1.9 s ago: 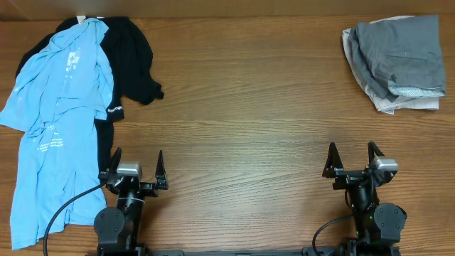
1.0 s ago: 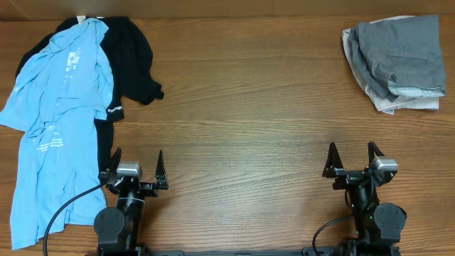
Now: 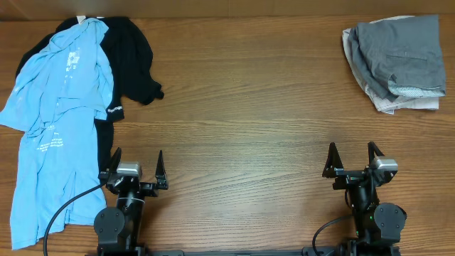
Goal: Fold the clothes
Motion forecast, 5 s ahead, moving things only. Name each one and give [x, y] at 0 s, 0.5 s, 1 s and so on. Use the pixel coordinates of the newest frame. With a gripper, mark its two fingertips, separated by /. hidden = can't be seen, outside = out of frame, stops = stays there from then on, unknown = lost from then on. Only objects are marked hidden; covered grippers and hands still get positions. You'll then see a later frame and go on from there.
robot's left gripper: [121, 149]/[160, 151] [121, 149]/[160, 151] [121, 149]/[160, 151] [121, 149]/[160, 151] [118, 150]/[157, 151] [123, 149]/[160, 150] [117, 120]/[156, 120] [132, 76]/[167, 74] [95, 82]/[127, 72] [77, 77]/[104, 67] [95, 78]/[113, 71]
robot's right gripper: [331, 144]/[368, 143] [332, 144]/[369, 143] [331, 144]/[368, 143] [331, 144]/[369, 143] [332, 143]/[369, 143] [317, 149]/[353, 138] [314, 120]/[346, 104] [303, 82]/[325, 83] [305, 83]/[326, 86] [307, 87]/[322, 90] [307, 87]/[322, 90]

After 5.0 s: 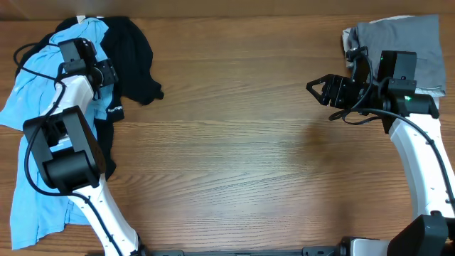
light blue printed T-shirt: [60, 132] [60, 132] [60, 132] [117, 132] [172, 132] [201, 129] [226, 130] [226, 130] [226, 130] [227, 129] [231, 125]
robot's left gripper: [95, 78]/[113, 71] [106, 69]/[106, 69] [105, 46]/[105, 46] [213, 7]/[213, 7] [309, 24]/[309, 24] [352, 34]/[352, 34] [355, 51]/[388, 72] [252, 45]/[274, 59] [251, 80]/[266, 90] [256, 89]/[268, 97] [265, 82]/[265, 82]
robot's right gripper: [307, 87]/[322, 90] [308, 87]/[322, 90] [308, 86]/[323, 89] [335, 84]/[348, 91] [381, 90]/[392, 102] [406, 94]/[416, 108] [417, 96]/[426, 111] [386, 89]/[398, 101] stops

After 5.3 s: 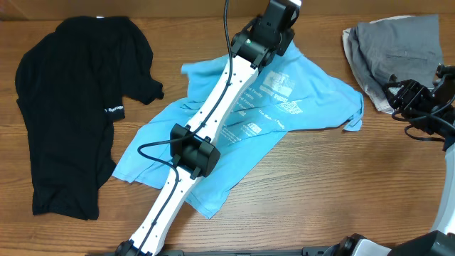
light blue printed T-shirt: [233, 122] [234, 118] [234, 118] [234, 118] [234, 118] [234, 118] [235, 118] [235, 117] [236, 113] [237, 109] [256, 93]
robot's left gripper: [276, 26]/[276, 26] [268, 13]/[297, 26] [232, 46]/[268, 64] [246, 86]/[279, 105] [225, 155]/[248, 171] [211, 203]/[230, 210] [208, 217]/[209, 217] [205, 201]/[205, 201] [189, 191]/[190, 191] [183, 173]/[183, 173] [148, 119]/[148, 119]
robot's right gripper: [382, 87]/[396, 98] [383, 86]/[397, 97] [377, 93]/[393, 105] [374, 108]/[392, 122] [378, 103]/[396, 117] [378, 101]/[396, 115] [379, 101]/[396, 114] [357, 97]/[372, 107] [351, 108]/[363, 116] [360, 111]/[360, 111] [402, 79]/[402, 79]

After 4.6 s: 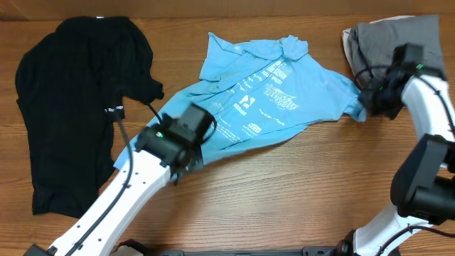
light blue printed T-shirt: [237, 108] [261, 89] [260, 89] [271, 99] [254, 69] [249, 18] [255, 34] [259, 43] [261, 66] [259, 78] [274, 11]
robot's left gripper: [179, 159]/[179, 159] [143, 110]/[143, 110] [139, 88]/[140, 88] [96, 32]/[97, 32] outside outside outside [98, 7]/[98, 7] [47, 11]/[47, 11] outside outside
robot's right gripper: [368, 104]/[368, 104] [404, 79]/[404, 79] [425, 81]/[425, 81] outside outside outside outside outside outside outside outside

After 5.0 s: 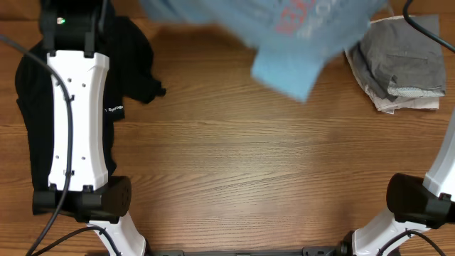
light blue printed T-shirt: [274, 11] [267, 32] [260, 54] [252, 76] [256, 91] [259, 103] stops
robot's left gripper: outside outside [130, 67]/[130, 67] [136, 121]/[137, 121] [141, 168]/[141, 168] [142, 166]/[142, 165] [146, 176]/[146, 176] [149, 178]/[149, 178] [149, 175]/[150, 175] [150, 175]/[150, 174] [141, 170]/[141, 170]
robot's right gripper: outside outside [375, 39]/[375, 39] [393, 97]/[393, 97] [390, 154]/[390, 154] [361, 165]/[370, 173] [347, 181]/[353, 189] [337, 186]/[348, 200] [328, 199]/[340, 214] [329, 203]/[329, 203] [354, 181]/[354, 181]

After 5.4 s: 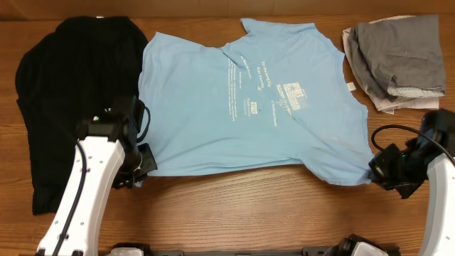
light blue printed T-shirt: [259, 106] [255, 101] [253, 94] [252, 92] [252, 90] [252, 90] [252, 90] [251, 91] [250, 91] stops
robot's left gripper: [138, 180]/[138, 180] [141, 156]/[141, 156] [142, 124]/[142, 124] [145, 116]/[145, 116] [144, 103]/[144, 103] [129, 114]/[158, 100] [128, 138]/[161, 126] [142, 148]/[165, 135] [148, 137]/[151, 136] [148, 138]/[148, 138] [148, 148]/[148, 148]
robot's right gripper: [370, 178]/[370, 178] [359, 140]/[359, 140] [349, 103]/[349, 103] [343, 95]/[344, 95] [342, 88]/[342, 88] [328, 86]/[354, 101] [340, 102]/[369, 121] [341, 98]/[371, 116] [344, 109]/[371, 125] [334, 136]/[355, 151] [343, 146]/[344, 146]

